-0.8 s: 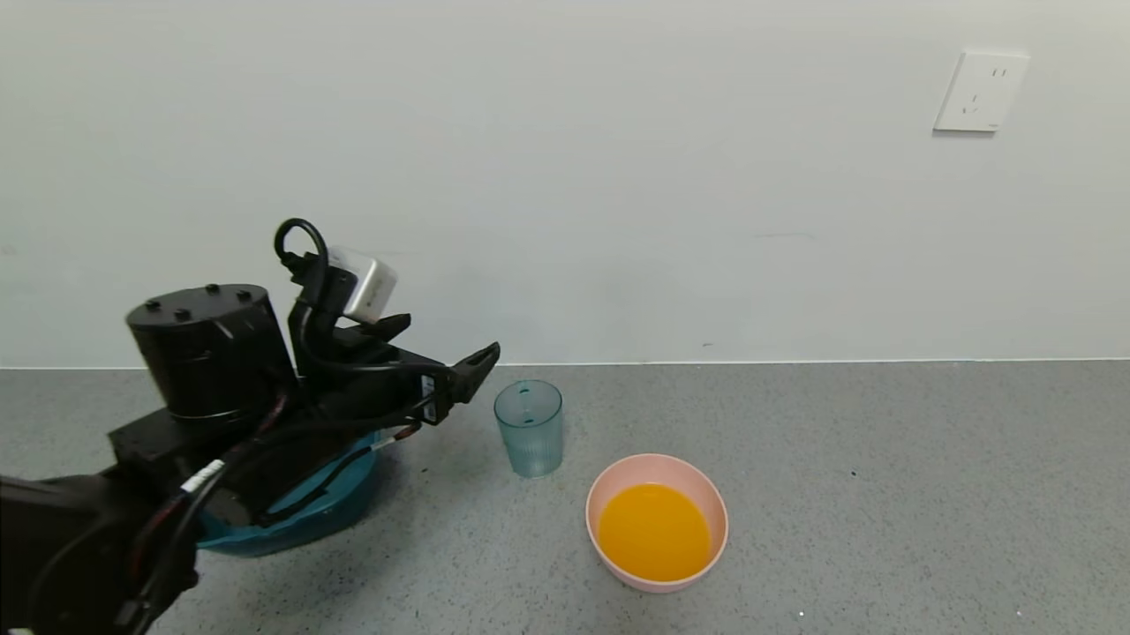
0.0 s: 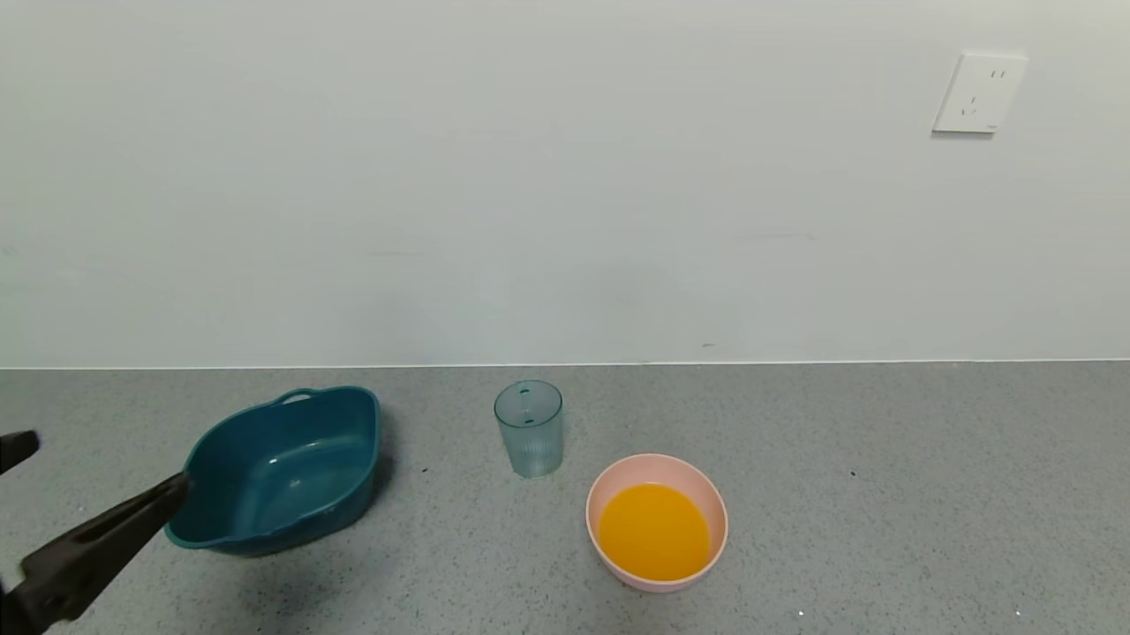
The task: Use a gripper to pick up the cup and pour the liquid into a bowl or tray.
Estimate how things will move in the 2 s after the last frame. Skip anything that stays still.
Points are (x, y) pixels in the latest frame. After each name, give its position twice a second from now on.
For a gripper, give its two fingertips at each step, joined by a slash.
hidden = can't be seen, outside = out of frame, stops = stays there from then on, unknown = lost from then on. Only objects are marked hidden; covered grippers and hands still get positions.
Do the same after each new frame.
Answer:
robot's left gripper: (15, 440)/(168, 474) outside outside outside outside

